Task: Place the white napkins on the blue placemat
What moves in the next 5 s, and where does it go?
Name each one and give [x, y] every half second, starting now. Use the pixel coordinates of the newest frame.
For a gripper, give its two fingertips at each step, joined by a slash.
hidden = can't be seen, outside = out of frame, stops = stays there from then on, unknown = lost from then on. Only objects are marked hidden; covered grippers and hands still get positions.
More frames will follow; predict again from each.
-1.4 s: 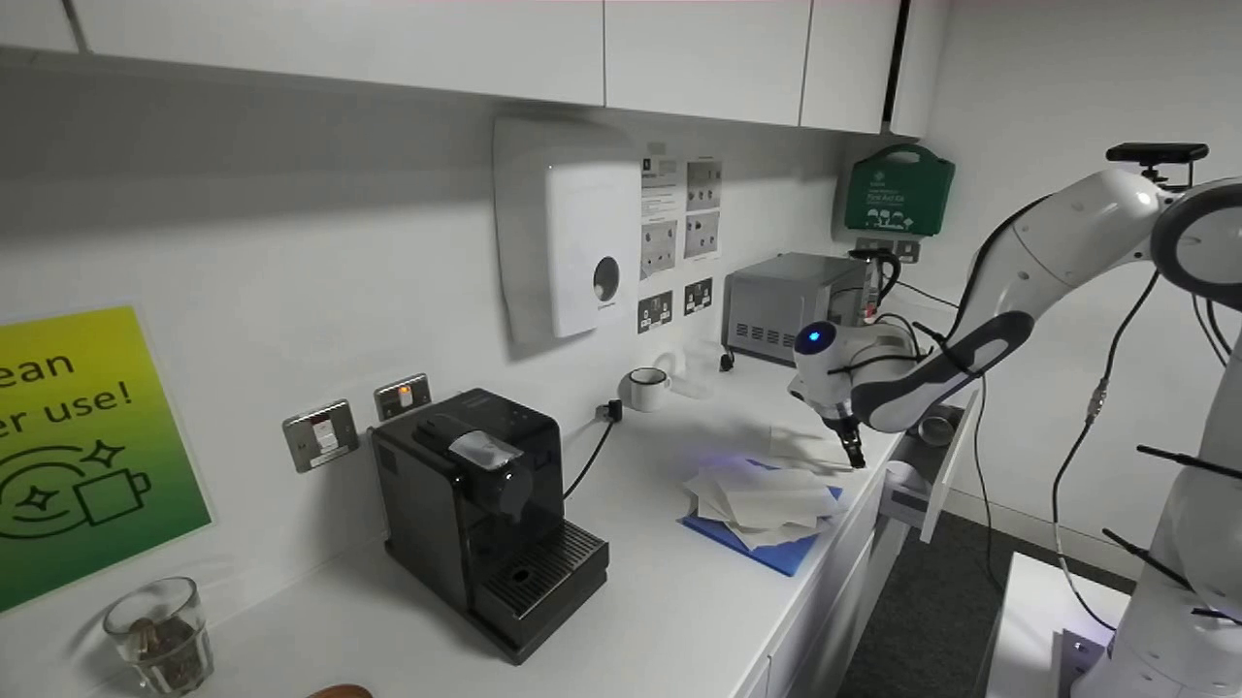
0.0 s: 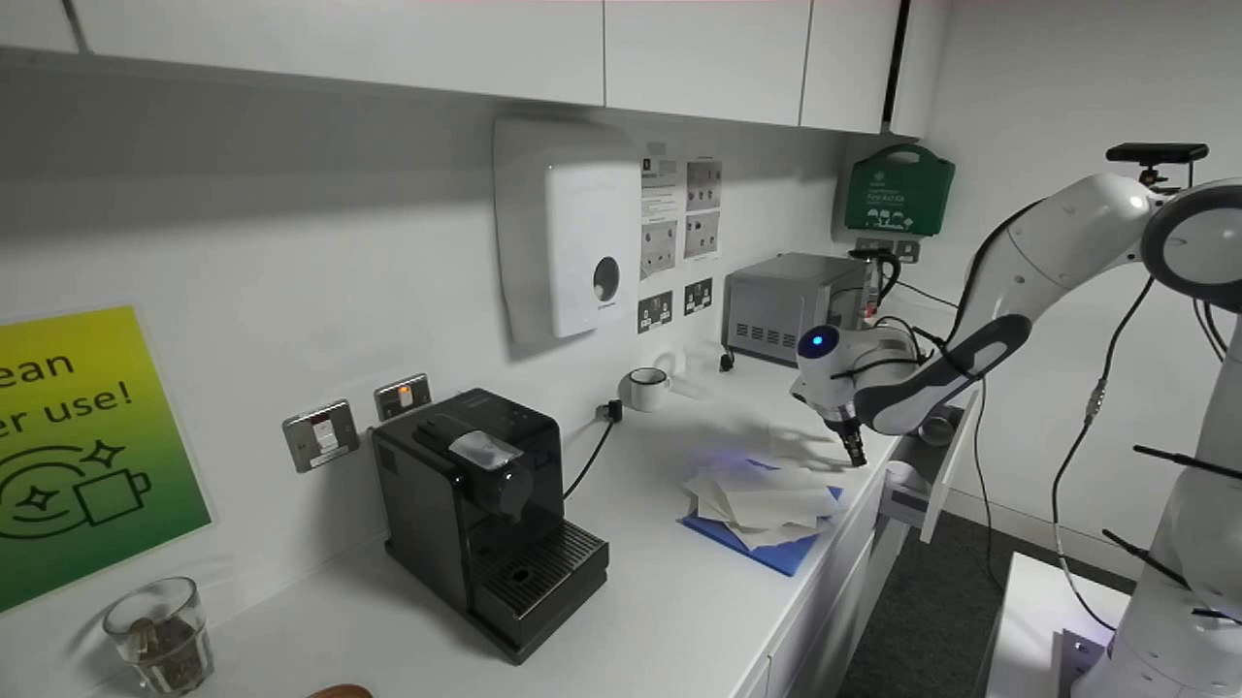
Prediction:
white napkin: [817, 444] [817, 444] [817, 442] [816, 439] [815, 433] [812, 437] [804, 450] [800, 459] [795, 459] stops
gripper: [849, 433]/[858, 462] [853, 446]/[856, 455] [855, 451]/[855, 451] [857, 442]/[857, 443] [861, 427]/[861, 427] [861, 418]/[861, 418] [847, 439]/[847, 439] [840, 453]/[840, 453] [833, 456]/[833, 457] [825, 449]/[824, 449] [816, 449]/[816, 450]

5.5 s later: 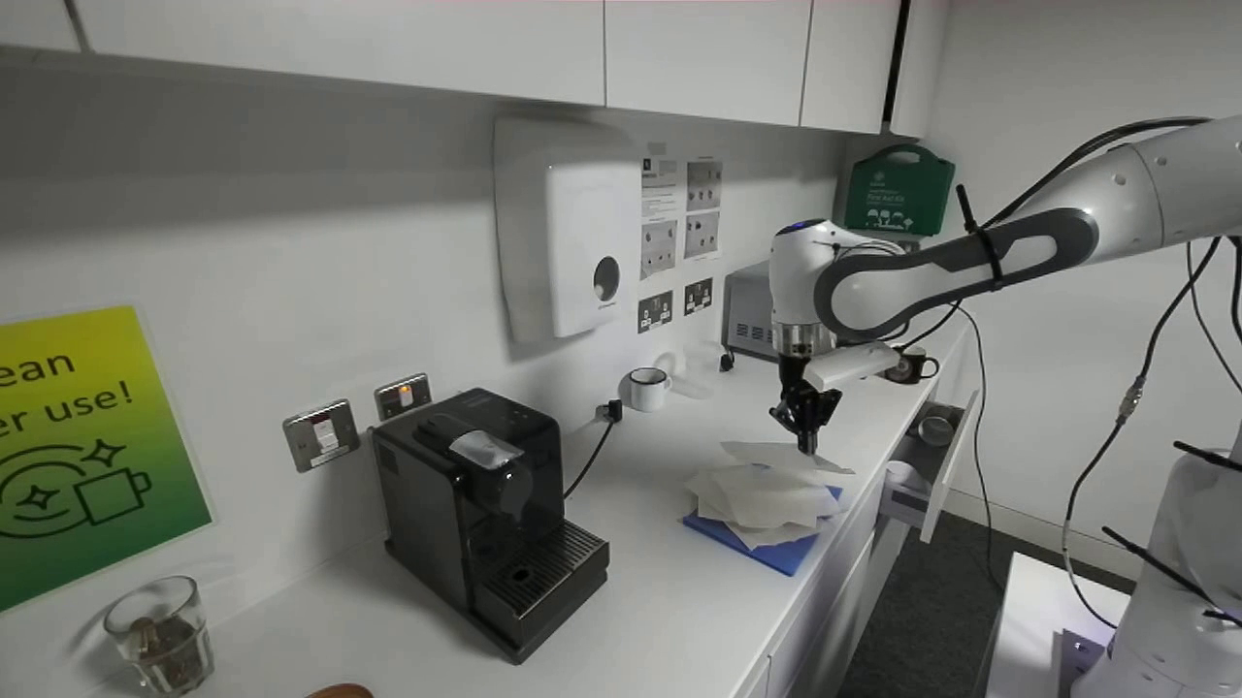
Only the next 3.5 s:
white napkin: [784, 459] [771, 464] [757, 504] stops
gripper: [807, 452]/[807, 452] [797, 453]/[797, 453] [809, 446]/[784, 456] [823, 429]/[780, 450] [865, 384]/[832, 412] [883, 391]/[865, 422] [889, 415]/[875, 447] [889, 413]/[874, 445]

